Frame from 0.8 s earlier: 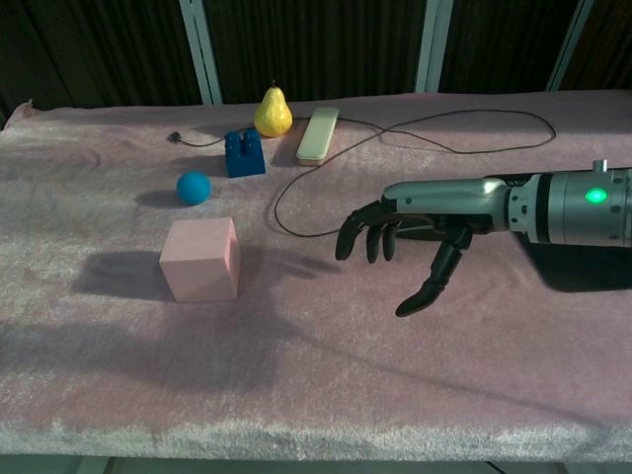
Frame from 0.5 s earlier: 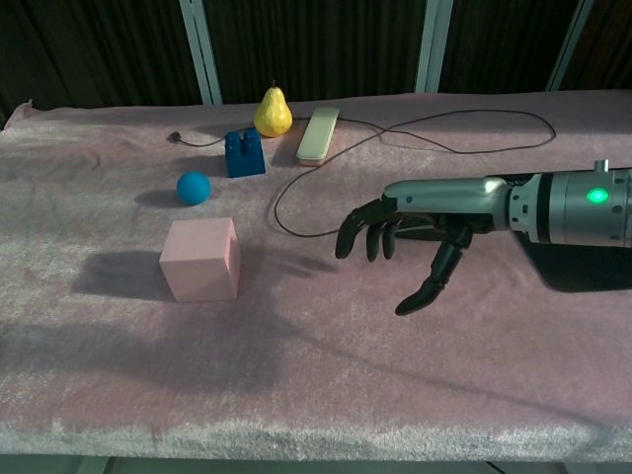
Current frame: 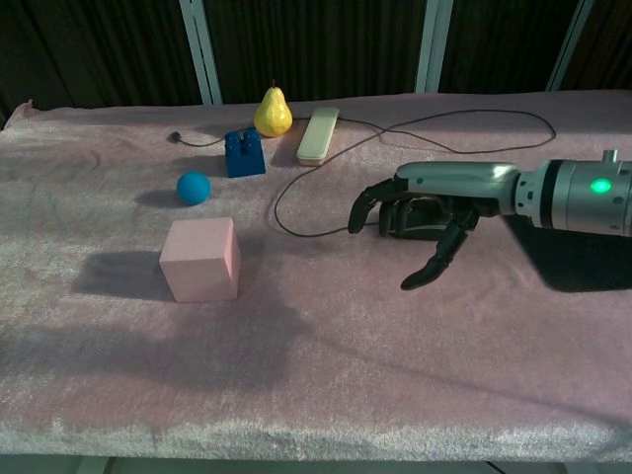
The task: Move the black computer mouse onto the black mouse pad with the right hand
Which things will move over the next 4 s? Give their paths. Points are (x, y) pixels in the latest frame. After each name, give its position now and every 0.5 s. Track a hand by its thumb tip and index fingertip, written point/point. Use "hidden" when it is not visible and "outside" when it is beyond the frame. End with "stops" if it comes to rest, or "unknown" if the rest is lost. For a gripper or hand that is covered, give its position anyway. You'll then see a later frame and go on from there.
black computer mouse: (427, 219) (427, 219) (427, 219) (423, 216) (436, 205) (549, 197) (592, 214) stops
robot hand: (404, 286)/(354, 231) (417, 257)/(380, 197) (423, 235)/(401, 173) (417, 239)/(402, 194) (428, 223)/(423, 186) (548, 217)/(540, 178) (597, 233)/(581, 193) (602, 129)/(623, 91) outside

